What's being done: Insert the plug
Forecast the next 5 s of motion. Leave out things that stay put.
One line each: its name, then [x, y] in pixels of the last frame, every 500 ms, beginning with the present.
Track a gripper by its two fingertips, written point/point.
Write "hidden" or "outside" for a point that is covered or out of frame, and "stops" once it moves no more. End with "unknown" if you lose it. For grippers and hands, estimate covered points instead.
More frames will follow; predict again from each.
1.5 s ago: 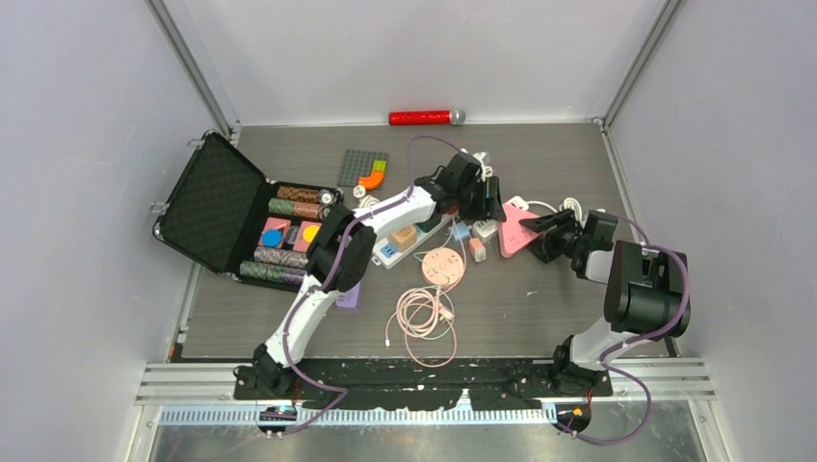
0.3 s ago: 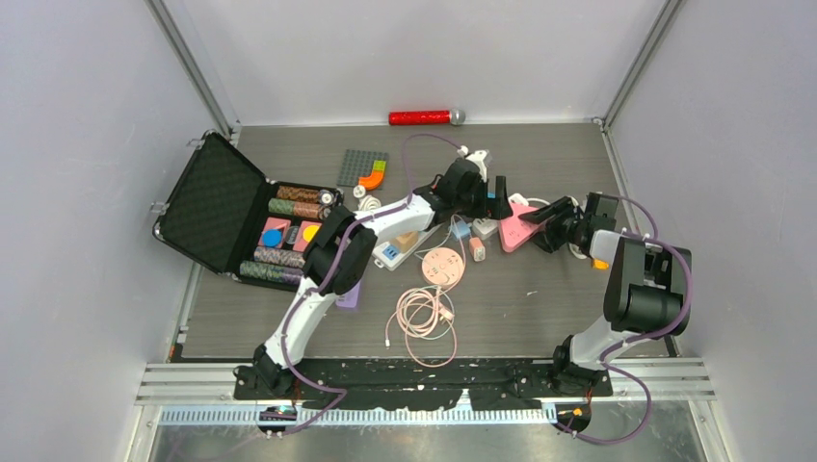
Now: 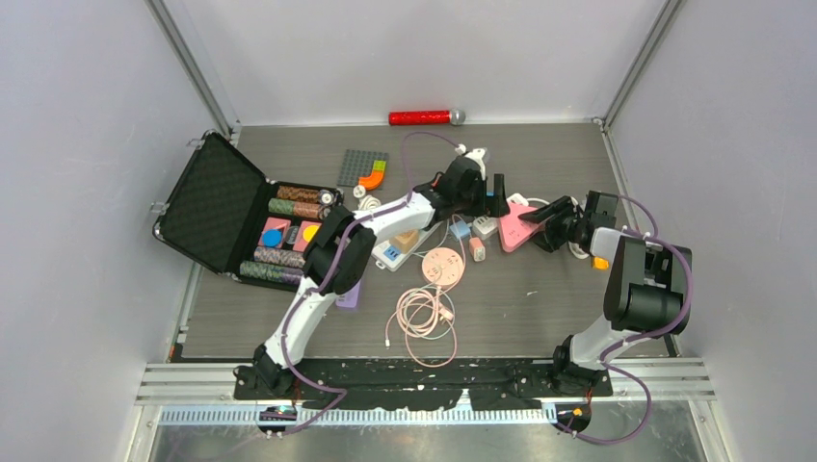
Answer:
pink triangular power socket: [517, 228] [517, 229] [517, 230] [521, 233] [525, 237] [526, 239] [528, 237] [530, 236] [533, 238] [538, 241] [542, 242]
small white power strip: [500, 216] [501, 216] [502, 217] [505, 219] [507, 219] [509, 219] [512, 218] [515, 217] [517, 218] [519, 222] [523, 224]
robot's left gripper: [480, 208]/[508, 209] [485, 213]/[509, 213] [492, 214]/[510, 214] [503, 222]/[518, 223] [500, 221]/[518, 222] [486, 209]/[509, 209] [492, 220]/[514, 220] [497, 218]/[521, 217] [506, 221]/[529, 217] [514, 224]/[535, 220] [520, 229]/[535, 226]
robot's right gripper: [521, 219]/[528, 237] [521, 220]/[528, 237] [521, 222]/[528, 239] [526, 224]/[532, 241] [530, 229]/[538, 251] [529, 230]/[540, 255] [522, 227]/[536, 253] [523, 227]/[539, 253] [531, 229]/[548, 254] [543, 220]/[560, 243] [540, 233]/[551, 249]

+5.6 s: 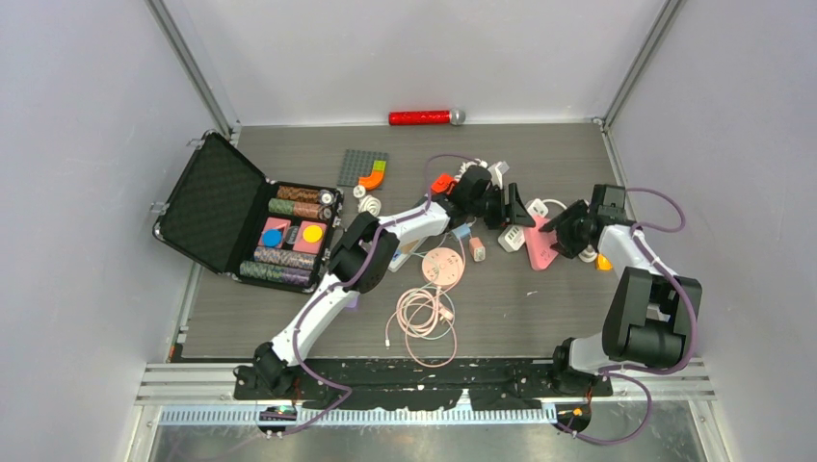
pink charger plug: [477, 249] [477, 249] [477, 249] [477, 249] [477, 249] [479, 251] hidden hidden [433, 230] [426, 232] [422, 234]
robot's left gripper: [520, 228]/[535, 225] [509, 221]/[534, 219] [467, 197]/[498, 203] [382, 211]/[418, 218] [370, 222]/[405, 228] [370, 231]/[404, 236] [373, 220]/[407, 227] [387, 209]/[415, 221] [407, 214]/[424, 224] [412, 216]/[424, 224] [416, 220]/[423, 225]
robot's right gripper: [541, 230]/[552, 246] [546, 207]/[563, 229] [499, 178]/[526, 188] [468, 208]/[489, 210] [465, 235]/[485, 234] [473, 251]/[481, 250] [485, 228]/[496, 227] [461, 221]/[470, 219] [428, 230]/[433, 225] [420, 233]/[423, 227] [417, 234]/[419, 229]

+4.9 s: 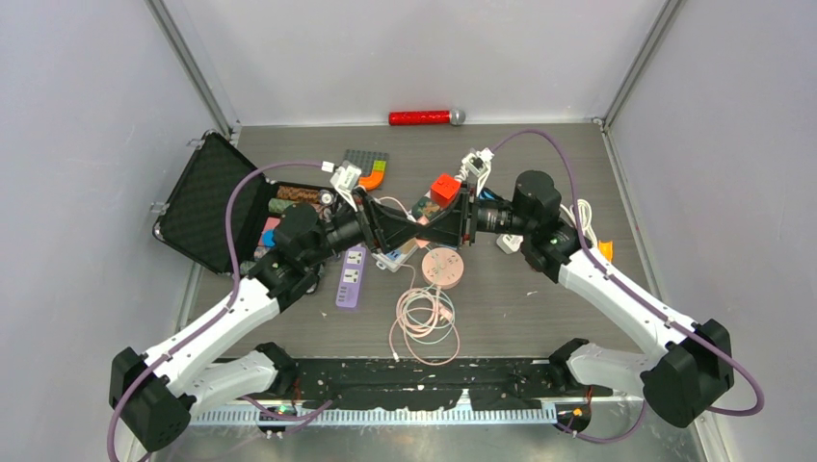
pink charger plug: [423, 234] [422, 236] [423, 238] [425, 237] [422, 236] [418, 237] [417, 238] [416, 240] [395, 241] [355, 244] [357, 247]
robot's left gripper: [416, 219]/[423, 225] [409, 224]/[416, 233] [412, 231]/[415, 237] [417, 235]/[419, 239] [412, 234]/[414, 237] [407, 233]/[409, 237] [408, 233]/[411, 239] [412, 236]/[414, 239] [385, 223]/[390, 225] [341, 249]/[347, 250] [349, 248]/[355, 248]
robot's right gripper: [417, 234]/[419, 229] [417, 239]/[418, 233] [418, 242]/[418, 236] [421, 243]/[420, 237] [420, 254]/[420, 236] [420, 250]/[420, 237] [419, 249]/[419, 243] [418, 251]/[417, 244] [413, 245]/[421, 229] [416, 237]/[436, 234] [417, 237]/[438, 234]

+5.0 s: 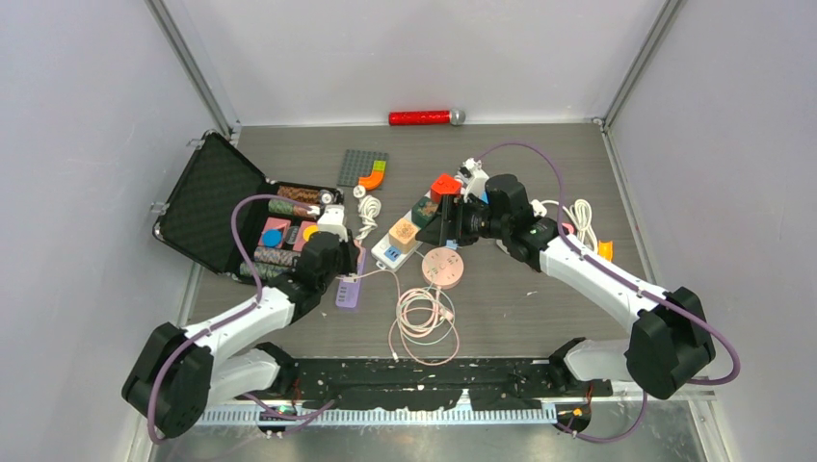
robot's left gripper: [349, 248]/[356, 249] [352, 247]/[359, 247] [359, 248]/[366, 249] [360, 245]/[367, 245] [346, 246]/[378, 248] [347, 236]/[380, 237] [351, 222]/[383, 227] [339, 227]/[371, 230] [345, 247]/[377, 252] [351, 245]/[374, 248] [359, 248]/[368, 249]
robot's right gripper: [417, 237]/[438, 234] [419, 238]/[439, 236] [420, 240]/[441, 239] [425, 242]/[448, 242] [436, 236]/[465, 236] [423, 245]/[445, 242] [413, 267]/[431, 262] [424, 259]/[425, 259] [441, 229]/[443, 229] [456, 215]/[457, 215] [455, 220]/[456, 219]

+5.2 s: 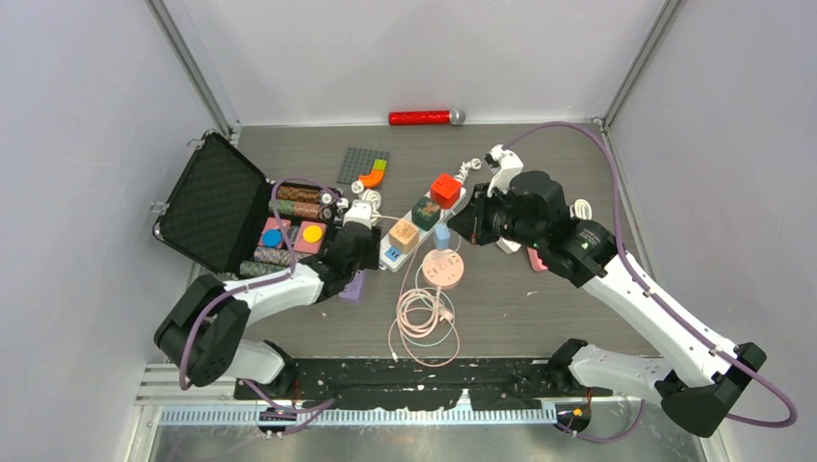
light blue charger plug: [442, 237] [437, 241] [414, 262] [394, 282] [393, 294] [400, 295] hidden hidden hidden hidden hidden
robot's left gripper: [351, 246]/[373, 248] [338, 234]/[364, 235] [371, 242]/[391, 266] [399, 270]/[398, 301] [398, 291]/[396, 307] [397, 292]/[396, 300] [379, 266]/[384, 273] [348, 259]/[356, 261] [354, 260]/[362, 261] stops
robot's right gripper: [450, 223]/[451, 222] [434, 225]/[435, 224] [401, 249]/[402, 248] [403, 274]/[403, 273] [405, 279]/[405, 278] [405, 278]/[405, 277] [399, 272]/[412, 245] [409, 247]/[438, 231] [417, 237]/[450, 224] stops

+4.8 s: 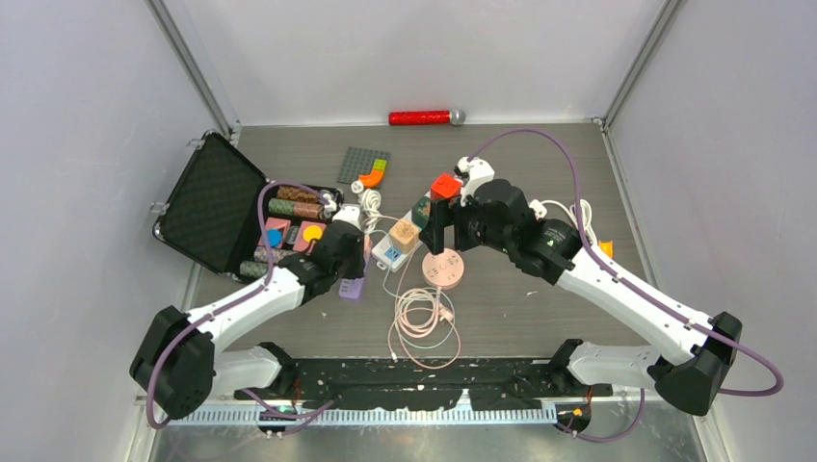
robot's left gripper: [354, 262]/[362, 262] [353, 266]/[362, 267] [353, 268]/[362, 268] [349, 268]/[366, 268] [332, 259]/[367, 261] [330, 253]/[364, 255] [330, 253]/[365, 255] [328, 252]/[364, 256] [327, 252]/[363, 255] [334, 255]/[369, 259] [335, 256]/[369, 260]
robot's right gripper: [421, 235]/[455, 224] [421, 235]/[455, 225] [423, 234]/[456, 224] [425, 233]/[459, 225] [429, 235]/[464, 229] [435, 272]/[470, 265] [428, 286]/[463, 280] [437, 272]/[471, 274] [460, 211]/[496, 222] [474, 192]/[506, 201] [475, 199]/[499, 206]

